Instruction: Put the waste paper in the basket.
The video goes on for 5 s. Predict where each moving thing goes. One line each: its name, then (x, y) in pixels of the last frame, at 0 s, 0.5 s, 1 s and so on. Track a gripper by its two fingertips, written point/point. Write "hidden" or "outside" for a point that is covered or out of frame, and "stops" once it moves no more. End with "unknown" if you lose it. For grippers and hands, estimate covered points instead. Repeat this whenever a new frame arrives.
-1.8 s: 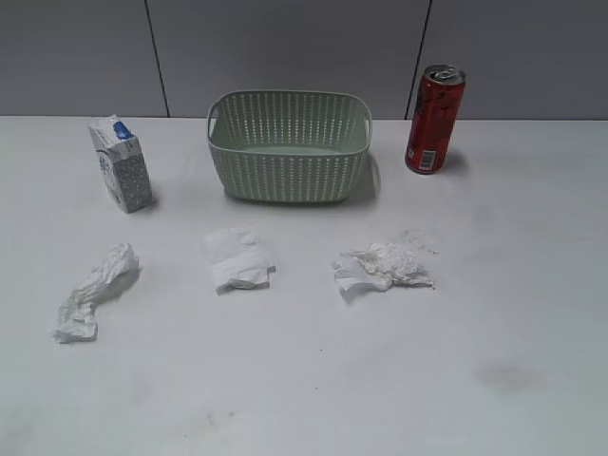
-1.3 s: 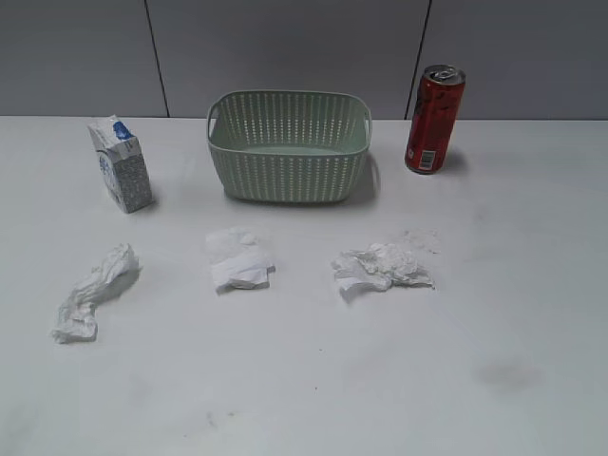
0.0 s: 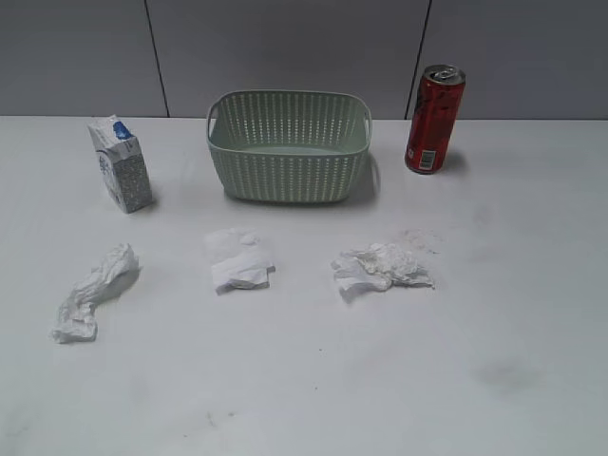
robot's left gripper: outside outside outside outside outside outside/(7, 115) (30, 165)/(79, 186) (64, 253)/(106, 272) (77, 293)/(117, 310) (74, 264)/(116, 280) (16, 182)/(65, 202)

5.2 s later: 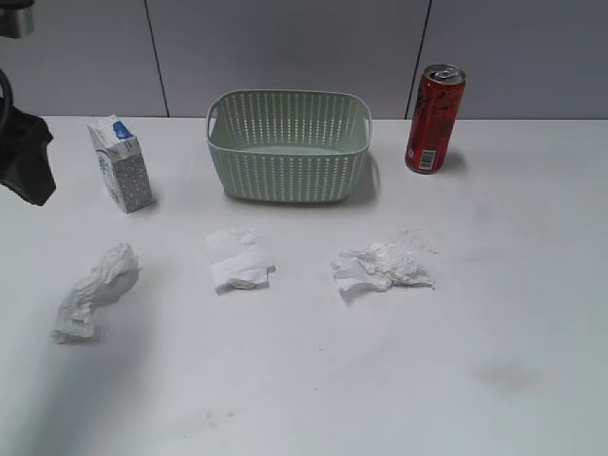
long twisted white tissue: (95, 293) (95, 293) (95, 293) (95, 293) (95, 293) (95, 293) (95, 293) (95, 293) (95, 293) (92, 302) (97, 268)
robot's left gripper: outside/(43, 199) outside outside outside outside outside outside outside/(38, 171) (64, 253)/(106, 277) (73, 304)/(111, 328) (97, 274)/(98, 275)

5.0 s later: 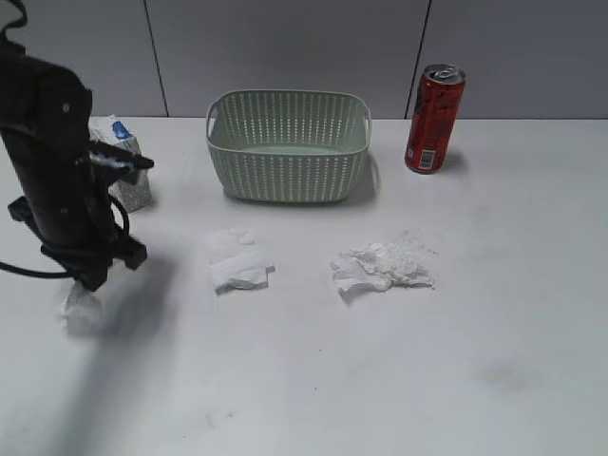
long twisted white tissue: (90, 283) (175, 92) (257, 39) (284, 102) (276, 141) (268, 151) stops
robot's left gripper: (95, 286)/(96, 287) (163, 61)/(163, 61) outside (280, 104)/(298, 107) (261, 83)/(303, 93) (163, 58)/(209, 83) (37, 104)/(88, 126) outside outside outside outside
robot's right gripper: outside outside outside outside outside outside outside outside (547, 183)/(606, 179) (398, 197)/(450, 186) (362, 246)/(408, 227)

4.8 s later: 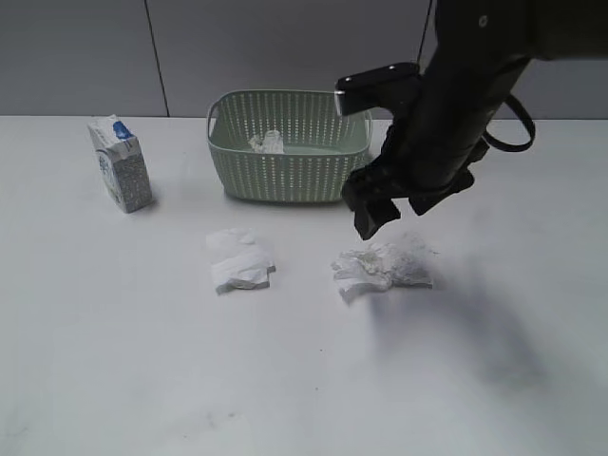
crumpled white tissue: (382, 269) (382, 269) (374, 277) (340, 221) (284, 108) (280, 133) (277, 153) stops
robot's right gripper: (366, 229)/(413, 211) (364, 269)/(404, 250) (363, 289)/(396, 272) (356, 246)/(357, 246) (295, 62)/(296, 62) (279, 127)/(300, 119) (270, 123)/(312, 110) (277, 133)/(326, 129) (283, 174)/(331, 170) (345, 115)/(392, 101) (504, 32)/(557, 27)

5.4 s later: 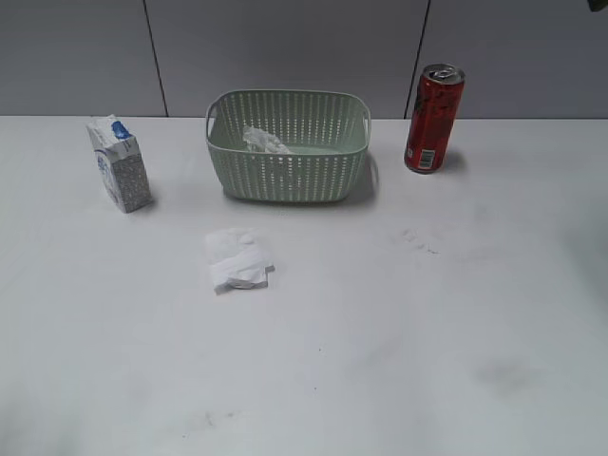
folded white tissue: (239, 259) (239, 259) (239, 259) (239, 259) (238, 263) (237, 264) (255, 202) (272, 141) (305, 91) (312, 145) (311, 153)
robot's left gripper: outside (7, 127)/(54, 156) (144, 167)/(184, 196) (199, 192)/(234, 215) (227, 227)/(256, 255) (230, 258)/(257, 288) (243, 268)/(249, 276) (276, 173)/(276, 173) (330, 57)/(332, 58) (306, 117)/(339, 147) (248, 97)/(285, 124)
robot's right gripper: (596, 3)/outside outside outside outside outside stops

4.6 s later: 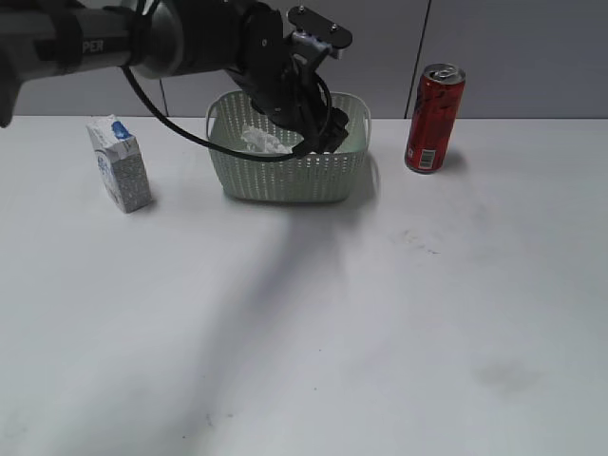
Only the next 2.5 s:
robot's left gripper: (303, 119)/(337, 149) (231, 92)/(270, 118) (66, 54)/(113, 71) outside/(34, 88) outside outside

